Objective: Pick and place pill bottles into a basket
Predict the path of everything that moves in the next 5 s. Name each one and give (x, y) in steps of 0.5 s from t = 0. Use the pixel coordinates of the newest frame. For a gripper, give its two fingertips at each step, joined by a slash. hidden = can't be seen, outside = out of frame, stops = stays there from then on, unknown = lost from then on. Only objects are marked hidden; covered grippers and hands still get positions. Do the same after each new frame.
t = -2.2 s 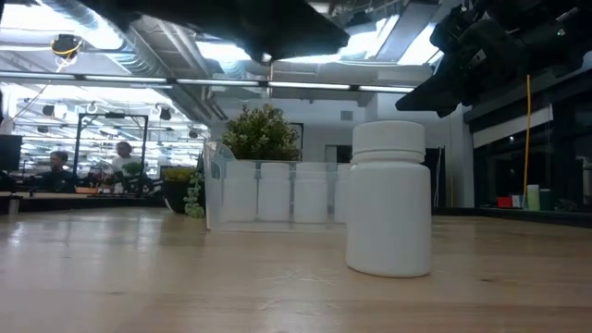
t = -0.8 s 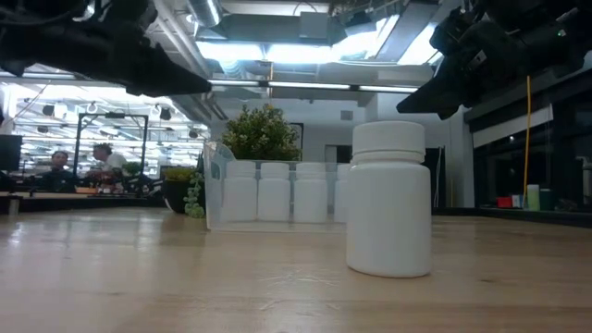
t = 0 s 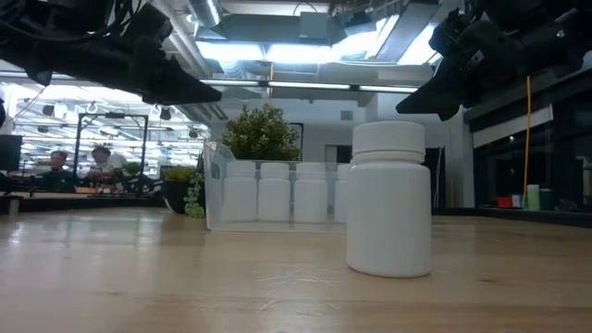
robot's left gripper: (222, 97)/(222, 97) (214, 116)/(214, 116) (215, 118)/(215, 118) (216, 119)/(216, 119) (216, 119)/(215, 119) (216, 119)/(215, 119) (215, 121)/(215, 121) (215, 121)/(215, 121) (215, 121)/(214, 121) (215, 121)/(215, 121) (213, 103)/(213, 103)
robot's right gripper: (396, 110)/(396, 111) (385, 89)/(385, 90) (374, 136)/(374, 136) (354, 141)/(357, 143) (355, 166)/(362, 165) (347, 184)/(356, 182) (340, 187)/(349, 184) (341, 186)/(348, 184) (346, 188)/(350, 187) (357, 170)/(360, 170) (350, 112)/(352, 115)

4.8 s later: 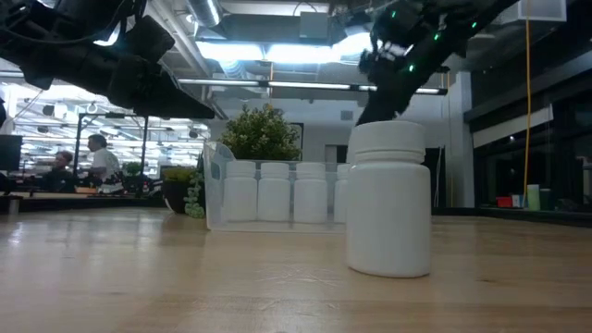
white pill bottle: (361, 146) (352, 112) (339, 66) (327, 79) (315, 92) (316, 146) (326, 181) (328, 187) (328, 190) (329, 183) (329, 141)
robot's right gripper: (354, 132)/(356, 134) (350, 95)/(349, 100) (343, 38)/(339, 48) (318, 34)/(313, 45) (311, 56)/(307, 64) (312, 121)/(311, 123) (319, 157)/(318, 157) (320, 163)/(318, 164) (322, 165)/(319, 165) (321, 154)/(317, 154) (327, 82)/(321, 89)

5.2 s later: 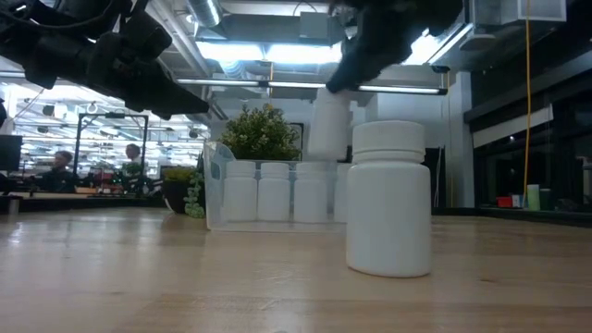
white pill bottle: (329, 124) (329, 146) (328, 169) (327, 191) (326, 190) (321, 189) (318, 193) (322, 200) (327, 206) stops
robot's right gripper: (329, 90)/(323, 97) (325, 133)/(320, 136) (322, 156)/(319, 157) (323, 164)/(319, 164) (323, 163)/(318, 164) (317, 165)/(313, 165) (316, 168)/(312, 167) (324, 177)/(318, 175) (324, 176)/(318, 174) (313, 138)/(307, 140) (314, 90)/(307, 107)

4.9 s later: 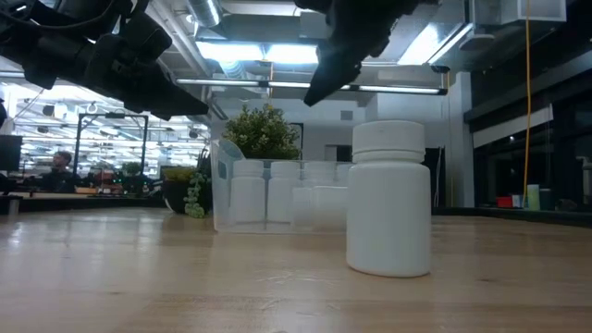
white pill bottle: (329, 208) (329, 208) (329, 208) (329, 208) (329, 208) (335, 208) (339, 208) (341, 208) (342, 208) (343, 208) (350, 208)
robot's right gripper: (316, 90)/(309, 106) (310, 136)/(301, 145) (308, 161)/(300, 167) (304, 170)/(296, 177) (305, 178)/(297, 184) (305, 195)/(297, 198) (316, 209)/(307, 210) (323, 211)/(316, 212) (321, 210)/(315, 212) (325, 222)/(317, 221) (332, 223)/(326, 222)

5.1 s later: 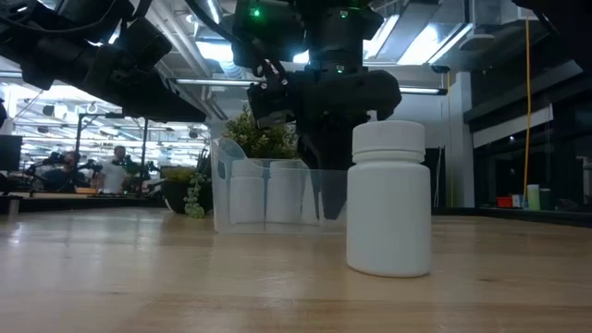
white pill bottle: (352, 208) (326, 179) (316, 126) (305, 87) (289, 105) (273, 123) (259, 141) (252, 157) (245, 173) stops
robot's right gripper: (332, 223)/(326, 222) (302, 187)/(296, 190) (291, 139)/(284, 146) (284, 72)/(276, 83) (254, 56)/(252, 66) (239, 93)/(244, 100) (237, 119)/(245, 123) (228, 135)/(237, 138) (224, 146)/(234, 147) stops

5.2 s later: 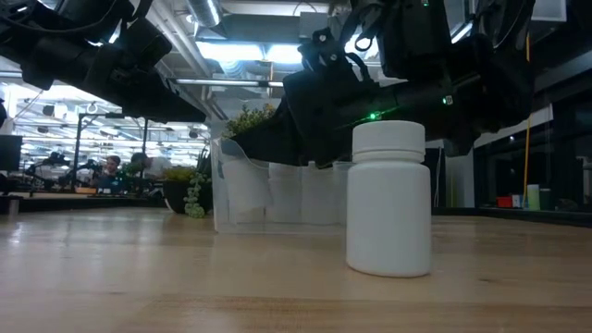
white pill bottle: (246, 176) (246, 181) (246, 186) stops
robot's right gripper: (225, 151)/(235, 153) (226, 153)/(236, 155) (224, 156)/(237, 158) (222, 150)/(238, 151) (249, 68)/(258, 77) (404, 20)/(392, 40) (576, 65)/(562, 81) outside outside outside outside

